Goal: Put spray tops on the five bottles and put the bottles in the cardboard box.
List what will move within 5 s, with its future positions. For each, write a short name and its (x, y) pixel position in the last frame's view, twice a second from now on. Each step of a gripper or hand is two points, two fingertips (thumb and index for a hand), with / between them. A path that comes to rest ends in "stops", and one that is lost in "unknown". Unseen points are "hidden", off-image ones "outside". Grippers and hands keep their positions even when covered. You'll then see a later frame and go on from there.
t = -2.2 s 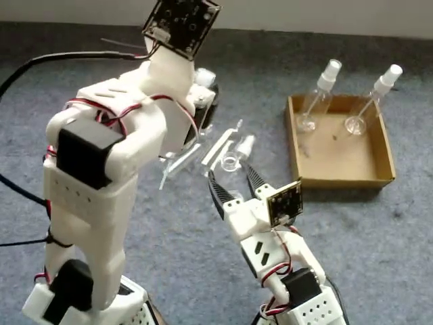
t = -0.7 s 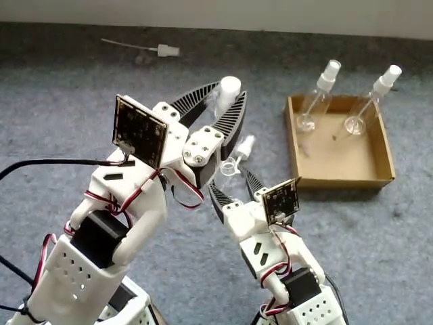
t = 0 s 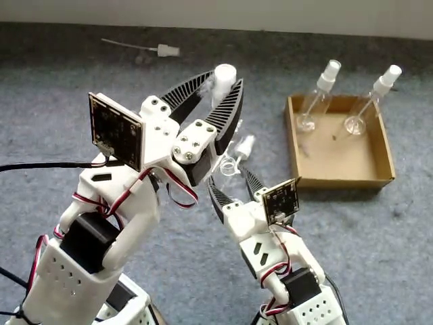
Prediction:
white spray top: (221, 92) (227, 116) (226, 141) (225, 156) (225, 163) (236, 159) (250, 154) (255, 149) (248, 146) (247, 161) (280, 167)
clear plastic bottle: (230, 186) (230, 186) (229, 187) (228, 188) (228, 187) (233, 185) (245, 183) (250, 176) (242, 170) (232, 166) (263, 160)
left gripper: (214, 71)/(242, 79) (223, 96)/(246, 106) (221, 127)/(242, 133) (220, 143)/(241, 150) (219, 152)/(242, 164) (215, 160)/(247, 183) (200, 170)/(231, 192) (200, 191)/(222, 206) (223, 198)/(242, 210) (224, 188)/(237, 199) (217, 177)/(227, 185)
right gripper: (210, 177)/(240, 167) (210, 178)/(240, 167) (209, 179)/(240, 167) (209, 179)/(239, 168) (209, 179)/(240, 168) (216, 176)/(246, 166) (230, 170)/(259, 164) (233, 162)/(263, 157) (224, 157)/(259, 151) (217, 159)/(250, 150) (250, 152)/(278, 145)

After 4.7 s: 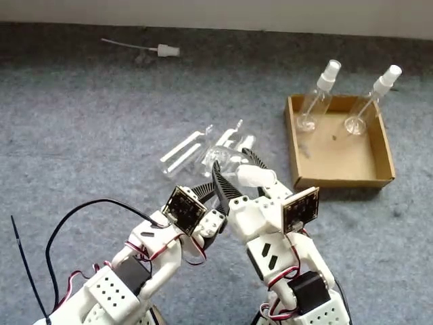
white spray top: (250, 173) (300, 163) (327, 135) (326, 131) (325, 115) (328, 114) (330, 112) (332, 111) (334, 110) (347, 110) (373, 117)
clear plastic bottle: (225, 162) (288, 158) (314, 135) (314, 134) (313, 128) (314, 129) (315, 130) (316, 130) (317, 129) (323, 128) (339, 128)
left gripper: (219, 181)/(231, 192) (215, 175)/(224, 179) (176, 155)/(186, 156) (170, 153)/(181, 155) stops
right gripper: (216, 160)/(243, 148) (273, 146)/(302, 144) (302, 124)/(327, 125) (303, 124)/(327, 125) (300, 115)/(323, 118) (304, 115)/(326, 119) (306, 115)/(328, 120) (307, 115)/(329, 120) (309, 114)/(330, 121) (308, 126)/(334, 129) (307, 130)/(340, 131)

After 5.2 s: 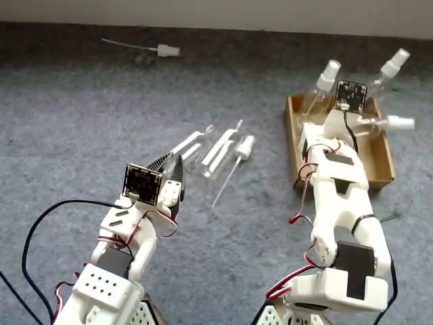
white spray top: (387, 123) (401, 137) stops
clear plastic bottle: (348, 128) (350, 135) (347, 138) stops
clear bottle with spray top: (374, 89) (375, 89) (377, 90) (370, 98) (364, 106) (360, 110) stops
left gripper: (170, 153)/(181, 155) (170, 153)/(181, 155) (170, 153)/(181, 155) (170, 153)/(180, 155) (169, 153)/(180, 155) (169, 153)/(180, 154) (168, 152)/(179, 154) (135, 150)/(145, 149) (121, 172)/(130, 172) (114, 202)/(122, 201) (120, 226)/(130, 227)
right gripper: (306, 129)/(342, 131) (306, 129)/(342, 131) (308, 128)/(344, 131) (309, 129)/(346, 132) (311, 131)/(349, 134) (314, 136)/(353, 140) (293, 163)/(331, 169) (267, 188)/(295, 195) (263, 189)/(281, 193) (264, 185)/(273, 186) (265, 219)/(274, 219)

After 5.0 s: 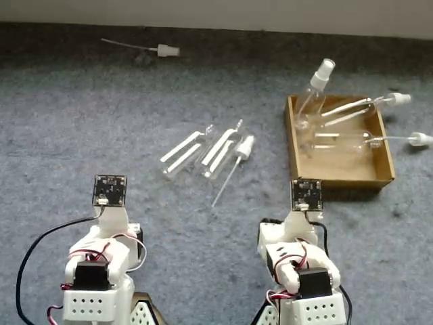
white spray top: (152, 49) (152, 49) (152, 49) (152, 49) (152, 49) (152, 49) (152, 49) (152, 49) (150, 50) (140, 70) (130, 128)
human hand: outside outside outside outside outside outside outside outside (88, 78)/(104, 64) (97, 94)/(98, 79) (75, 136)/(77, 120)

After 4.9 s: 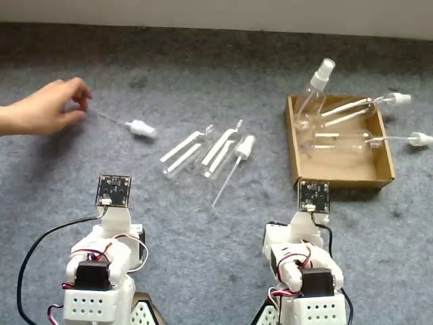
white spray top: (129, 124) (137, 146) stops
human hand: (85, 115)/(86, 107) (37, 217)/(41, 173) outside outside outside outside outside outside outside outside outside

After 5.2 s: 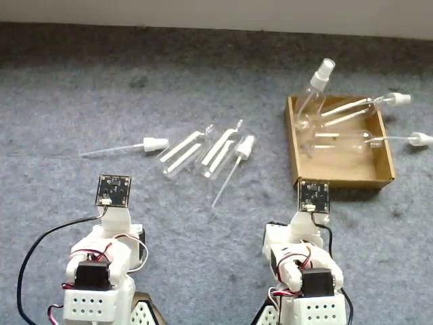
right gripper: (269, 223)/(278, 223) (269, 223)/(278, 223) (269, 223)/(278, 223) (266, 223)/(275, 223) (265, 223)/(273, 223) (253, 221)/(261, 219) (250, 208)/(259, 206) (250, 193)/(260, 190) (250, 177)/(261, 175) (237, 152)/(250, 152) (228, 129)/(246, 129)

